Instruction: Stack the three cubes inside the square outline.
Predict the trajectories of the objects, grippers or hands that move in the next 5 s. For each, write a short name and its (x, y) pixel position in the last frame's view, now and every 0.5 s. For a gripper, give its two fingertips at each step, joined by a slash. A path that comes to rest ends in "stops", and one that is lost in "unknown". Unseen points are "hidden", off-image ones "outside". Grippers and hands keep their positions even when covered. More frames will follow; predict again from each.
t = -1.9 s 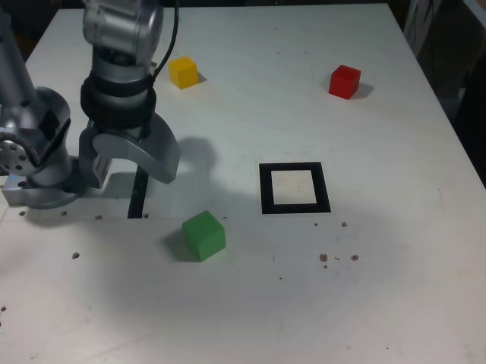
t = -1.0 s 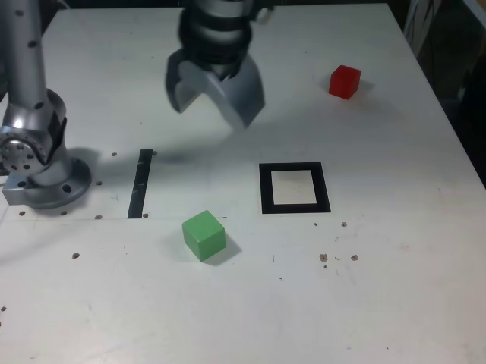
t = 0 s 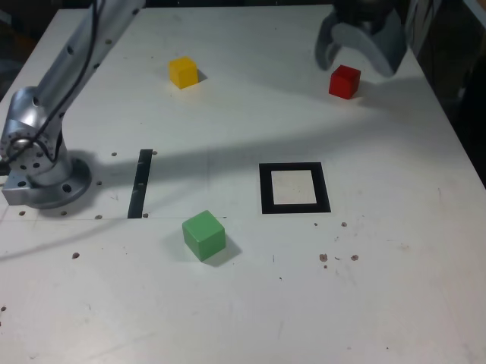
red cube: (345, 82) (345, 82) (345, 82) (344, 82) (344, 82) (336, 78) (313, 108) (299, 149) (296, 165) (302, 171) (301, 177)
gripper: (387, 85)/(332, 62) (362, 86)/(315, 62) (359, 97)/(320, 78) (351, 94)/(326, 84) (350, 96)/(332, 89) (342, 88)/(327, 83) (320, 107)/(301, 102) (303, 162)/(283, 160) (301, 177)/(282, 175) (308, 182)/(287, 181) (325, 184)/(285, 182)

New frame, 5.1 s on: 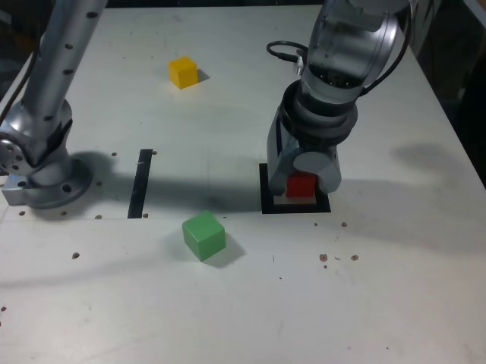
yellow cube: (183, 72) (183, 72) (183, 72) (183, 72) (183, 72) (183, 72) (189, 68) (196, 63) (226, 72) (289, 102) (300, 159)
gripper: (326, 185)/(283, 182) (330, 155)/(272, 150) (247, 76)/(194, 74) (201, 60)/(162, 65) (193, 70)/(157, 75) (194, 75)/(169, 79) (191, 83)/(171, 85) (187, 82)/(173, 83) (229, 65)/(210, 66) (294, 113)/(272, 114) (307, 171)/(282, 168)

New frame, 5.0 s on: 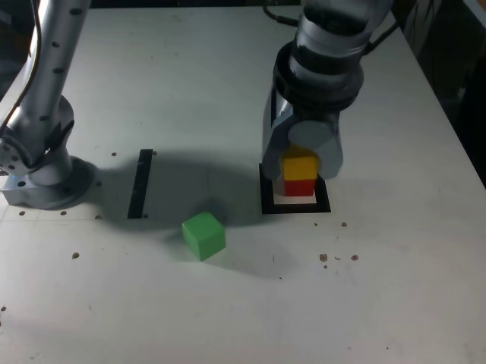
gripper: (307, 171)/(282, 168) (303, 168)/(279, 165) (305, 171)/(281, 168) (306, 170)/(277, 165) (333, 173)/(280, 164) (335, 158)/(271, 148) (269, 158)/(192, 140) (218, 225)/(153, 181) (216, 260)/(170, 209) (214, 268)/(181, 231) (190, 245)/(176, 229)

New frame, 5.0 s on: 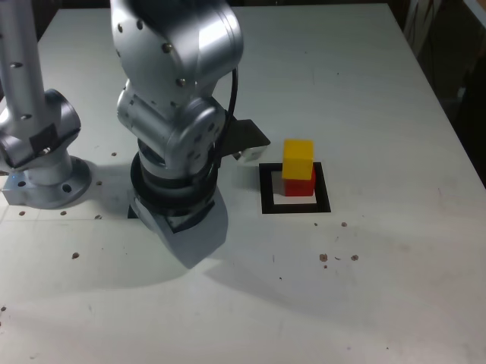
green cube: hidden hidden (223, 86) (275, 110) (301, 125) (301, 130) (300, 135) (299, 140) stops
gripper: (190, 245)/(176, 229) (176, 201)/(168, 194) (197, 106)/(193, 104) (281, 121)/(278, 121) (293, 130)/(290, 130) (288, 136)/(285, 135) (294, 144)/(286, 143) (330, 158)/(283, 149) (347, 156)/(279, 141) (323, 100)/(246, 90) (230, 104)/(158, 94)

